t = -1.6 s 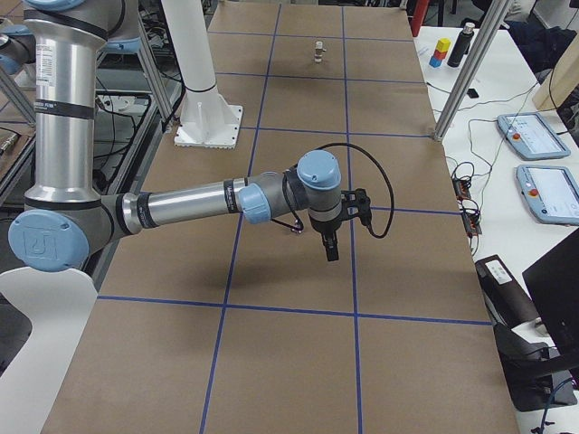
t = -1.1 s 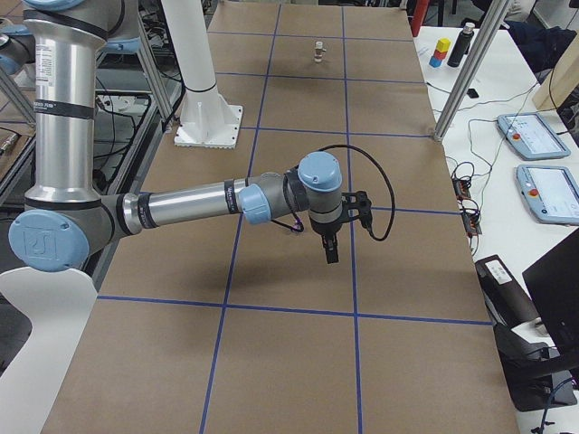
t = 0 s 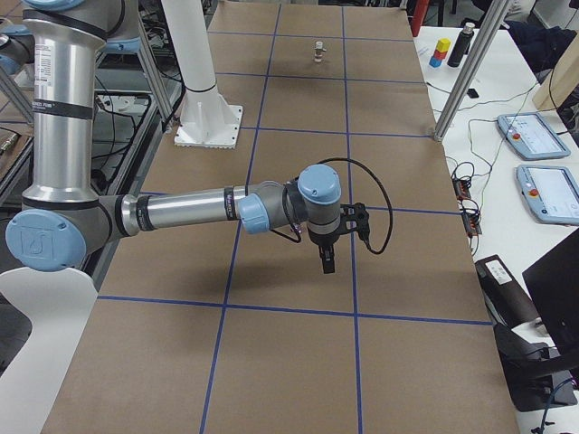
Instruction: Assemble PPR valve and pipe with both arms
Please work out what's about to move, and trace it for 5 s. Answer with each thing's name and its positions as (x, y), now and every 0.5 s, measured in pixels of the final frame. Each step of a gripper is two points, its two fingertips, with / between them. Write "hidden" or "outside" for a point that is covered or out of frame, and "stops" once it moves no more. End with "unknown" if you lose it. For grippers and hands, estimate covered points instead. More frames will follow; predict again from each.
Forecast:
white PPR valve: (318, 52) (318, 52) (318, 52) (318, 52) (318, 52) (318, 52) (318, 52) (318, 52) (318, 53) (318, 53) (331, 62)
robot's left gripper: outside (326, 3)/(323, 11) (324, 16)/(322, 24) (321, 25)/(320, 34) (319, 32)/(317, 40) (321, 37)/(319, 46) (322, 41)/(320, 49) (321, 42)/(320, 49) (320, 44)/(320, 48) (321, 45)/(320, 48) (334, 51)/(334, 54)

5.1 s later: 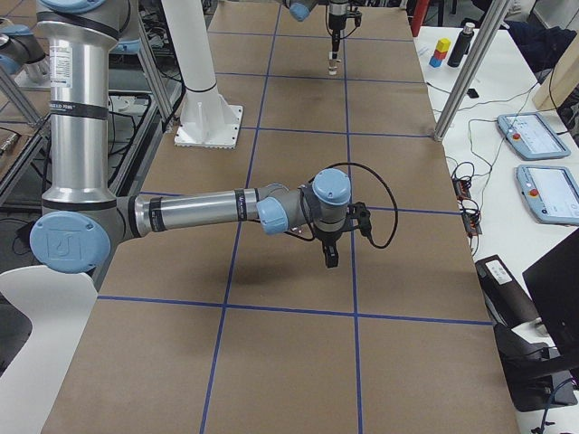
white PPR valve: (333, 63) (339, 94) (340, 109) (338, 115) (336, 121) stops
robot's left gripper: (334, 54)/(334, 58) (339, 88)/(339, 93) (345, 107)/(345, 112) (341, 111)/(342, 116) (338, 114)/(339, 119) (337, 115)/(337, 120) (337, 112)/(338, 122) (340, 99)/(341, 109) (328, 71)/(326, 79) stops
robot's right gripper: (323, 236)/(329, 263) (324, 235)/(330, 262) (324, 235)/(330, 262) (324, 235)/(330, 262) (323, 235)/(330, 262) (323, 236)/(329, 263) (323, 236)/(329, 263) (329, 226)/(334, 252) (320, 211)/(325, 235) (297, 206)/(302, 228) (294, 211)/(300, 229)

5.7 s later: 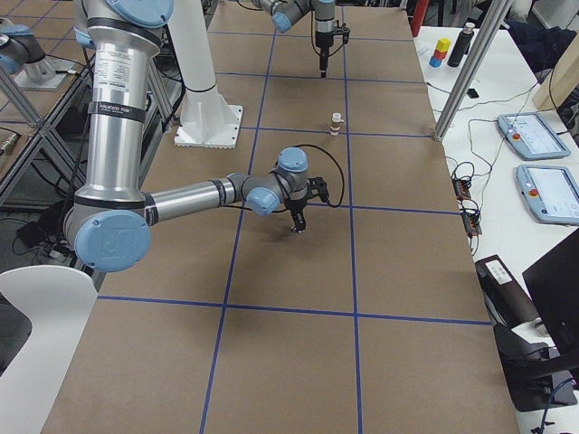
small metal pipe fitting: (296, 229) (298, 227) (306, 200) (318, 158) (331, 116) (334, 109) stops
robot's left gripper: (325, 69)/(323, 77) (325, 69)/(323, 78) (324, 67)/(322, 76) (318, 55)/(314, 65) (319, 43)/(315, 54) stops
robot's right gripper: (295, 217)/(299, 230) (296, 222)/(299, 228) (306, 209)/(308, 215) (327, 151)/(327, 156) (333, 110)/(332, 115) (339, 103)/(338, 107) stops

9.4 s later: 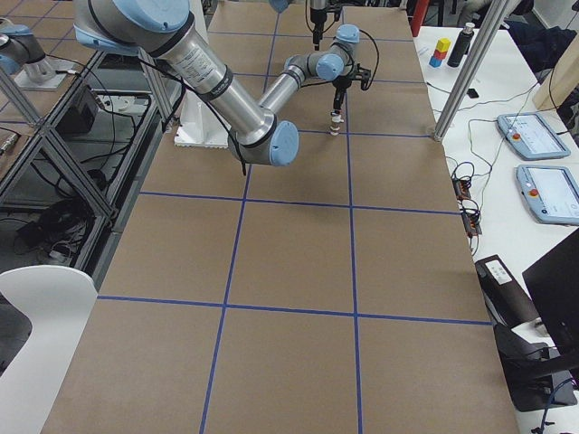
robot's left gripper: (320, 40)/(317, 50) (320, 39)/(317, 49) (320, 36)/(316, 46) (319, 22)/(314, 32) (320, 6)/(314, 15) (320, 3)/(315, 12) stops
robot's right gripper: (339, 104)/(336, 114) (339, 109)/(334, 125) (341, 155)/(341, 174) (344, 205)/(349, 227) (342, 240)/(347, 267) (334, 249)/(338, 278) (337, 244)/(342, 273) stops

